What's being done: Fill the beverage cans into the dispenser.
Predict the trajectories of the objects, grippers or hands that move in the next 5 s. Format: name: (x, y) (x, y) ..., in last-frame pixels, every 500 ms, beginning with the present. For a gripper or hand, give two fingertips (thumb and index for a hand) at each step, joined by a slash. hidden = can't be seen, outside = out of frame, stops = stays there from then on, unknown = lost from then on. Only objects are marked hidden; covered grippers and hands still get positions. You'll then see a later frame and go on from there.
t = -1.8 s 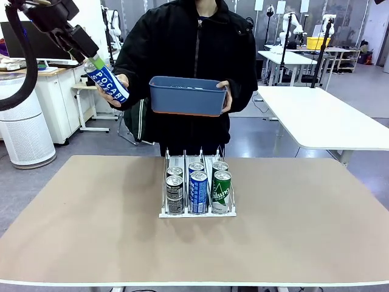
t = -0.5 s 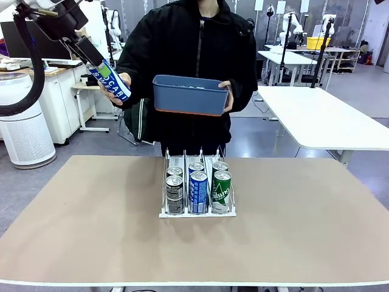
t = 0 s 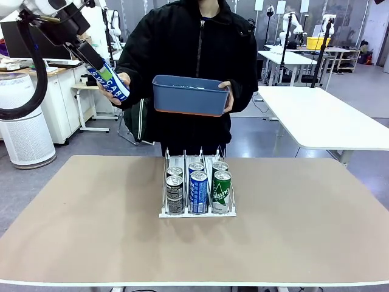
hand on the left: (128, 84)/(98, 84) (129, 84)/(98, 84) (129, 84)/(99, 84) (130, 85)/(100, 85) (131, 85)/(101, 85) (133, 85)/(102, 85) (133, 85)/(103, 85) (133, 85)/(103, 85) (133, 85)/(103, 85) (131, 81)/(100, 87) (126, 74)/(94, 92)
robot's left gripper: (109, 79)/(97, 71) (111, 77)/(99, 68) (112, 78)/(100, 69) (112, 79)/(105, 73) stops

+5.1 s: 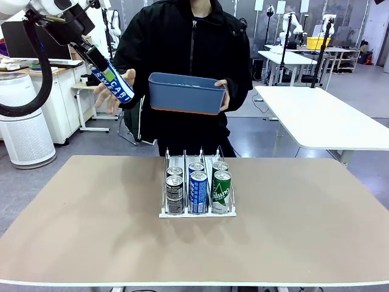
blue Pocari Sweat can: (112, 82) (112, 82) (112, 82) (122, 96) (131, 110) (138, 120) (148, 131) (164, 147) (181, 163) (182, 166) (188, 176)
hand on the left: (126, 75)/(94, 92) (125, 74)/(95, 92) (151, 76)/(153, 99) (153, 77)/(155, 101) (154, 77)/(157, 102) (155, 77)/(157, 103) (154, 77)/(157, 102) outside outside outside outside
hand on the right: (215, 84)/(221, 109) (215, 82)/(222, 107) (219, 80)/(225, 105) stops
robot's left gripper: (113, 80)/(105, 74) (113, 80)/(105, 74) (113, 80)/(105, 74) (114, 83)/(107, 78) (126, 99)/(117, 91) (145, 124)/(137, 113) (144, 124)/(136, 113) (163, 138)/(152, 129) (186, 162)/(175, 151) (187, 165)/(176, 154) (194, 175)/(183, 164)

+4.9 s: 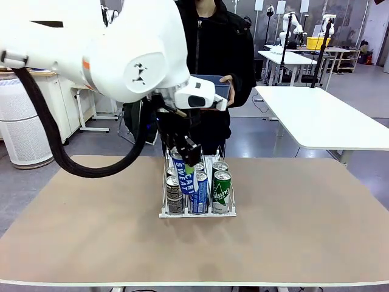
blue Pocari Sweat can: (185, 172) (199, 190) (205, 198) (201, 194) (199, 190) (199, 184) (199, 185) (199, 190) (199, 193) stops
blue Pocari Sweat can: (198, 192) (198, 192) (198, 192) (198, 190) (198, 186) (198, 182) stops
blue Pocari Sweat can: (196, 182) hidden hidden hidden hidden hidden hidden hidden (195, 173) stops
robot's left gripper: (190, 171)/(179, 160) (207, 190)/(197, 178) (211, 202)/(202, 187) (207, 203)/(200, 189) (204, 193)/(197, 180) (204, 189)/(196, 176) (205, 189)/(196, 176) (203, 196)/(195, 184) (205, 197)/(196, 186) (207, 197)/(193, 178) (207, 185)/(190, 166)

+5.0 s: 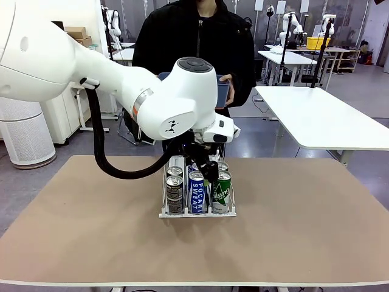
robot's left gripper: (207, 185)/(190, 166) (210, 185)/(194, 165) (209, 184)/(192, 165) (211, 186)/(194, 167) (195, 175)/(178, 157) (161, 136)/(151, 123) (117, 95)/(112, 85) (110, 78)/(105, 68) (109, 77)/(102, 68) (92, 45)/(78, 38) (88, 31)/(73, 25)

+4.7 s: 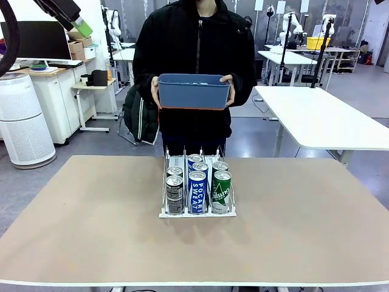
green Chilsung cider can: hidden hidden hidden hidden hidden (224, 35) (255, 45) (264, 52) (271, 60) (280, 68) (283, 69)
blue plastic bin: (194, 92) (195, 92) (196, 91) (196, 90) (198, 92) (195, 92) (187, 92) (176, 96) (178, 98) (184, 98) (187, 98)
hand on the left: (157, 78)/(159, 105) (161, 76)/(161, 106) (165, 74)/(162, 106) (166, 77)/(164, 106) (169, 77)/(165, 106) (166, 76)/(161, 105) (159, 77)/(153, 106) (148, 81)/(141, 109) (150, 82)/(143, 110) (156, 82)/(148, 110) (159, 80)/(151, 109)
hand on the right: (220, 80)/(227, 105) (221, 80)/(228, 105) (222, 80)/(229, 105) (210, 75)/(214, 75) (205, 73)/(207, 78) (226, 42)/(220, 46) (247, 44)/(255, 52) (252, 50)/(265, 61) (259, 58)/(272, 69) (267, 66)/(281, 77) (269, 68)/(283, 79)
robot's left gripper: (89, 35)/(74, 29) (89, 28)/(75, 24) (89, 25)/(75, 19) stops

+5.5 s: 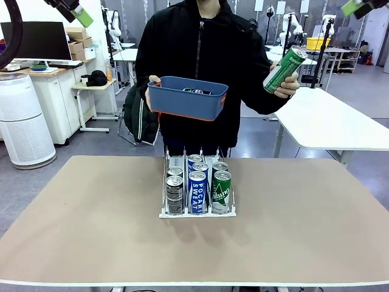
robot's right gripper: (353, 17)/(341, 14) (332, 30)/(319, 30) (317, 43)/(304, 43) (310, 52)/(298, 52) (306, 59)/(295, 58) (302, 63)/(290, 63) (296, 68)/(284, 67) (290, 68)/(279, 67) (288, 69)/(277, 67) (282, 72)/(278, 72) (280, 72)/(280, 72)

